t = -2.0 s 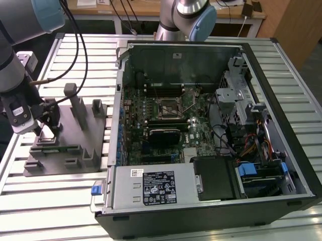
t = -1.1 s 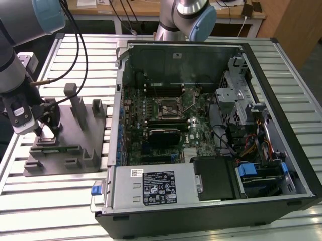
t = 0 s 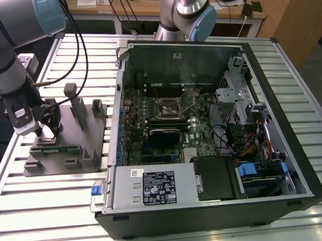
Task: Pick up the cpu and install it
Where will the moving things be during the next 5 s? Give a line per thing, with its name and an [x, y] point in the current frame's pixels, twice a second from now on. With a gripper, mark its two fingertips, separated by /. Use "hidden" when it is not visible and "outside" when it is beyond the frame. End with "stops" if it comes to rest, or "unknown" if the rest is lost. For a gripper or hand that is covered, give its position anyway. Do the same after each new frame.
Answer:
silver CPU chip: [48, 133] [48, 133] [48, 133] [48, 133] [48, 133] [48, 132] [46, 129] [44, 125] [42, 122] [39, 118] [37, 114]
black two-finger gripper: [39, 135]/[57, 134] [39, 135]/[57, 134] [40, 135]/[56, 134] [40, 135]/[56, 134] [40, 135]/[56, 134] [39, 133]/[56, 133] [37, 130]/[54, 130] [35, 127]/[53, 126] [33, 124]/[51, 123] [31, 120]/[49, 119] [28, 116]/[46, 115]

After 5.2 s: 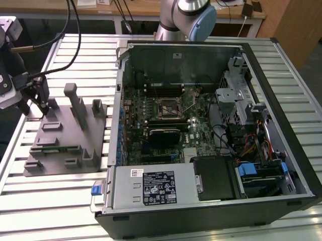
silver CPU chip: [36, 112] [33, 108] [30, 103] [27, 98] [23, 93] [19, 87] [15, 82] [11, 76] [8, 71] [6, 66] [9, 66]
black two-finger gripper: [27, 114]/[45, 113] [24, 109]/[43, 109] [20, 105]/[40, 104] [16, 100]/[37, 99] [12, 95]/[34, 94] [8, 89]/[30, 88] [4, 83]/[27, 83] [2, 78]/[24, 77] [1, 72]/[21, 72] [0, 67]/[18, 67] [2, 67]/[22, 67]

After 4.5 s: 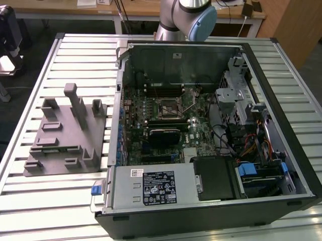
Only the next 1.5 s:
silver CPU chip: [6, 66] [9, 66] [13, 66] [16, 66]
black two-finger gripper: [0, 67]/[18, 67] [2, 67]/[22, 67] [3, 68]/[26, 67] [5, 68]/[29, 67]

